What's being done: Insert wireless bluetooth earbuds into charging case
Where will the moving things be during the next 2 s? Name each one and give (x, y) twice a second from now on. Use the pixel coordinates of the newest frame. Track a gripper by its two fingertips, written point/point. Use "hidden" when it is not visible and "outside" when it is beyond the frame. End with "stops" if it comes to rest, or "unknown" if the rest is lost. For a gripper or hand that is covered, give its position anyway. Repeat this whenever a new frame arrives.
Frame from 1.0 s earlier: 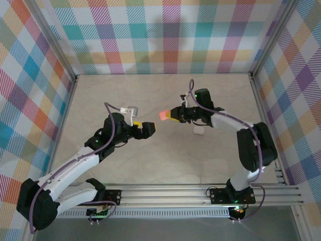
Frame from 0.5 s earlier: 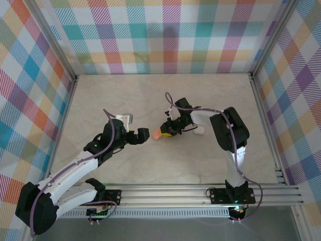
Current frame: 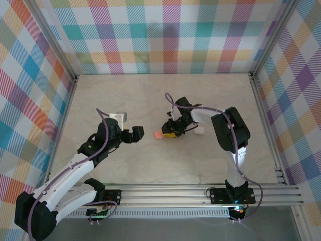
robot's left gripper: (125, 127)/(142, 128) (106, 111)/(126, 113) (105, 122)/(123, 124) (101, 121)/(119, 122) (107, 120)/(124, 122)
robot's right gripper: (162, 134)/(167, 135) (183, 109)/(200, 105) (214, 116)/(232, 116) (216, 113)/(234, 114) (213, 120)/(230, 120)

